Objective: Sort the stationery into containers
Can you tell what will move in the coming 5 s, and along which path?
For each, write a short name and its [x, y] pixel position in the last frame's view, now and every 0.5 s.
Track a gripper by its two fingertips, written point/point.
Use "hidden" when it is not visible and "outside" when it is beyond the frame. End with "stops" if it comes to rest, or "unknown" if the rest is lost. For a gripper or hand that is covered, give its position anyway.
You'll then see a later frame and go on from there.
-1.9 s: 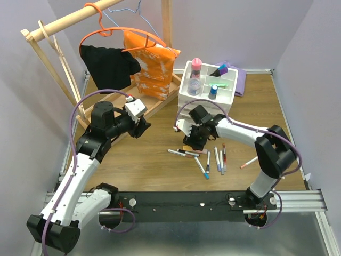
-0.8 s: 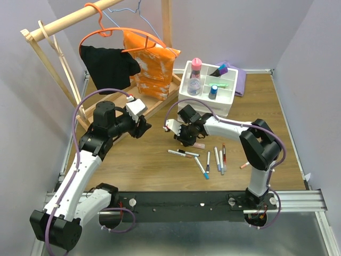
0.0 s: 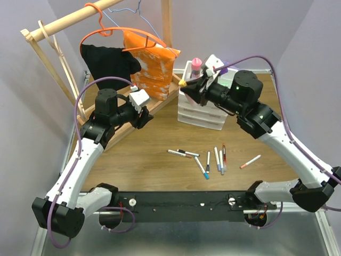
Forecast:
orange highlighter with yellow cap: [188, 93] [204, 63] [210, 56] [210, 59] [210, 61] [212, 63] [214, 66] hidden [217, 68] stops
robot's left gripper: [147, 107]/[153, 116] [148, 107]/[154, 116] [148, 106]/[154, 115] [149, 105]/[156, 114] [149, 105]/[156, 114] [149, 106]/[156, 115] [149, 108]/[155, 117] [149, 109]/[156, 117] [149, 108]/[156, 117] [149, 115]/[155, 125] [151, 125]/[155, 135]
robot's right gripper: [183, 85]/[184, 83] [208, 51]/[210, 50] [207, 47]/[209, 46] [208, 50]/[210, 49] [209, 52]/[211, 52] [211, 54]/[213, 54] [214, 59]/[216, 59] [211, 63]/[220, 61] [213, 50]/[223, 47] [220, 88]/[229, 81] [200, 145]/[202, 135]

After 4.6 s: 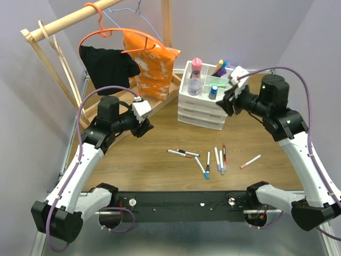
white marker with black cap: [188, 153] [188, 153] hidden [188, 153] [188, 153] [188, 153] [190, 153] [190, 153] hidden [222, 67] [240, 59]
robot's left gripper: [148, 116]/[154, 126] [158, 133]/[160, 143] [157, 144]/[159, 154] [145, 136]/[149, 145] [144, 137]/[149, 146] [144, 136]/[149, 145] [143, 135]/[148, 144] [143, 134]/[148, 143] [143, 133]/[148, 142] [151, 122]/[155, 131] [155, 118]/[159, 127]
robot's right gripper: [216, 103]/[223, 94] [200, 142]/[202, 133] [192, 152]/[193, 145] [179, 149]/[180, 144] [178, 149]/[179, 144] [179, 151]/[180, 146] [182, 156]/[183, 151] [182, 153]/[182, 151] [173, 126]/[173, 126] [223, 55]/[223, 55] [243, 50]/[243, 50]

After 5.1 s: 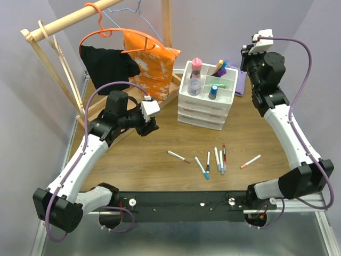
white marker with black cap: [244, 57] [237, 59] [231, 63] [229, 70] [229, 70] [229, 70] [229, 70] [229, 70] [229, 70] [229, 70] hidden
white marker with brown cap: [179, 157] [179, 157] [179, 157] [179, 157] [179, 157] [179, 157] [179, 157] [179, 157] [179, 158] hidden [232, 81]
robot's left gripper: [156, 118]/[160, 127] [156, 118]/[160, 127] [157, 117]/[161, 126] [155, 121]/[159, 131] [152, 132]/[155, 142] [167, 151]/[167, 159] [184, 154]/[183, 158] [186, 159]/[185, 163] [186, 161]/[186, 161] [216, 125]/[216, 125] [241, 81]/[241, 81]
robot's right gripper: [243, 50]/[243, 50] [233, 54]/[233, 54] [231, 53]/[235, 52] [237, 65]/[242, 63] [201, 148]/[202, 142] [204, 149]/[205, 144] [234, 100]/[239, 96] [241, 100]/[246, 97] [241, 104]/[247, 100] [258, 93]/[264, 92] [269, 89]/[274, 89]

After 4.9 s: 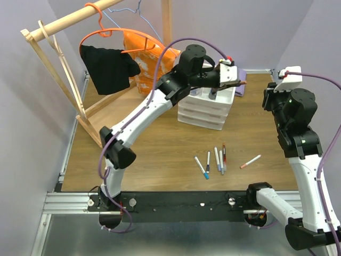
white marker with brown cap: [231, 84] [237, 71] [235, 73] [232, 76] [229, 78] stops
white marker with blue cap: [201, 167] [201, 167] [201, 167] [201, 167] [201, 167] [201, 167] [201, 167] [201, 167] hidden [207, 136] [230, 89]
robot's left gripper: [239, 82]/[239, 82] [245, 68]/[245, 68] [245, 69]/[245, 69] [237, 69]/[240, 78] [236, 53]/[241, 70] [203, 156]/[200, 162] [204, 172]/[201, 176] [206, 172]/[203, 176] [205, 174]/[205, 174] [217, 141]/[217, 141] [240, 81]/[240, 81]
robot's right gripper: [266, 89]/[272, 89] [273, 92]/[279, 92] [272, 97]/[277, 97] [270, 98]/[275, 98] [269, 99]/[274, 99] [264, 105]/[271, 105] [259, 110]/[270, 110] [258, 114]/[269, 114] [257, 114]/[267, 114] [256, 114]/[266, 114] [256, 112]/[265, 112]

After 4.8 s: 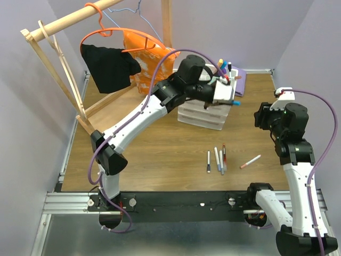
white marker with blue cap: [224, 102] [239, 70] [238, 73] [236, 74] [232, 75] [228, 78] stops
robot's left gripper: [233, 103]/[233, 103] [246, 67]/[246, 67] [245, 67]/[245, 67] [240, 70]/[240, 70] [238, 71]/[238, 71] [235, 63]/[239, 73] [220, 100]/[220, 115] [202, 158]/[196, 162] [212, 168]/[205, 170] [213, 167]/[208, 168] [205, 169]/[204, 169]
robot's right gripper: [256, 113]/[265, 113] [258, 112]/[267, 112] [259, 111]/[268, 111] [259, 111]/[268, 112] [259, 112]/[268, 112] [258, 113]/[268, 113] [260, 114]/[269, 115] [257, 117]/[266, 117] [256, 121]/[265, 121] [255, 120]/[264, 119] [256, 118]/[265, 118]

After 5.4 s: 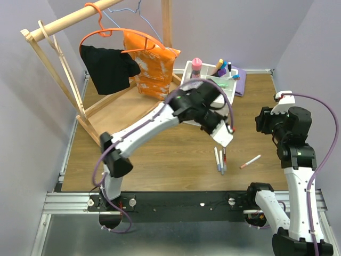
thin marker with dark blue cap: hidden hidden hidden [232, 70] [230, 74] stops
white marker with peach cap: [250, 162] [250, 162] [250, 162] [250, 162] [250, 162] [250, 162] [250, 162] hidden hidden [254, 156] [249, 103]
robot's left gripper: [226, 134]/[225, 135] [247, 67]/[247, 69] [243, 56]/[244, 58] [236, 66]/[237, 67] [235, 60]/[239, 70] [209, 68]/[215, 83] [183, 133]/[185, 146] [174, 133]/[177, 146] [172, 128]/[176, 141] [174, 127]/[178, 140] [180, 117]/[184, 130]
robot's right gripper: [257, 117]/[266, 117] [255, 113]/[263, 113] [254, 112]/[263, 112] [254, 112]/[262, 112] [254, 111]/[262, 112] [244, 123]/[252, 118] [249, 163]/[251, 155] [247, 172]/[245, 164] [245, 170]/[243, 164] [244, 158]/[244, 158] [241, 88]/[241, 88]

